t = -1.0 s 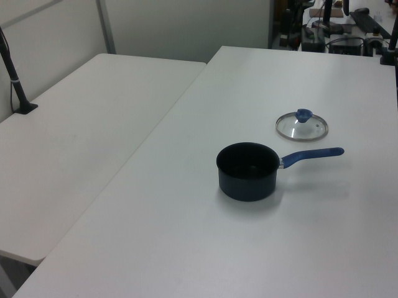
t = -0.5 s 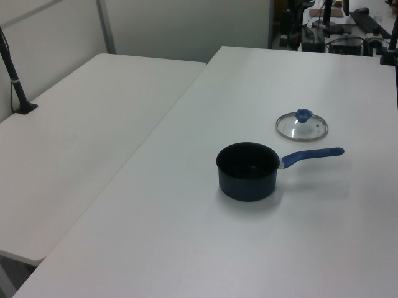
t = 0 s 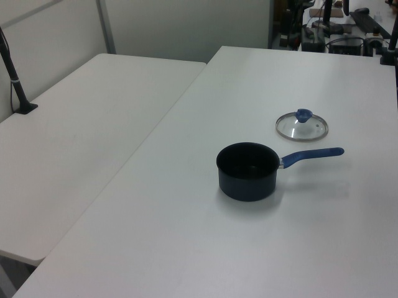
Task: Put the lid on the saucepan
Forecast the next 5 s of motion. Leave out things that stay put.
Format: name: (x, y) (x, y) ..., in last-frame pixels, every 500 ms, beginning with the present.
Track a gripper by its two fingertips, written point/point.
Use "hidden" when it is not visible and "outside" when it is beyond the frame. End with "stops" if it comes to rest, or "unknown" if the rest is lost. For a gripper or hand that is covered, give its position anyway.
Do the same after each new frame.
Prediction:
glass lid with blue knob: (302, 125) (302, 125) (302, 125) (302, 125) (302, 125) (302, 125) (302, 126) (299, 125) (291, 114) (268, 102) (250, 144)
gripper: (287, 35)/(279, 47) (287, 36)/(279, 48) (299, 35)/(297, 48) (313, 48)/(319, 62) (312, 71)/(306, 84) (305, 99)/(292, 111) (303, 108)/(290, 120) (302, 116)/(293, 125) (294, 106)/(285, 115) (270, 85)/(261, 95) (248, 129)/(238, 141)

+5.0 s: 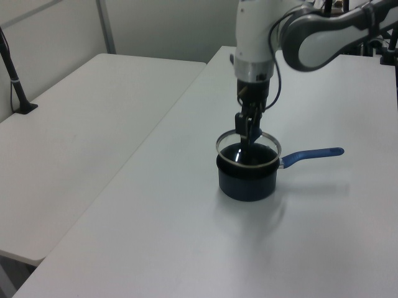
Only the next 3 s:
glass lid with blue knob: (249, 148) (247, 163) (246, 162) (245, 159) stops
gripper: (248, 131)/(238, 144) (244, 148)/(234, 161) (244, 147)/(233, 160) (243, 140)/(232, 155) (252, 108)/(236, 125) (292, 36)/(277, 48) (301, 31)/(289, 43)

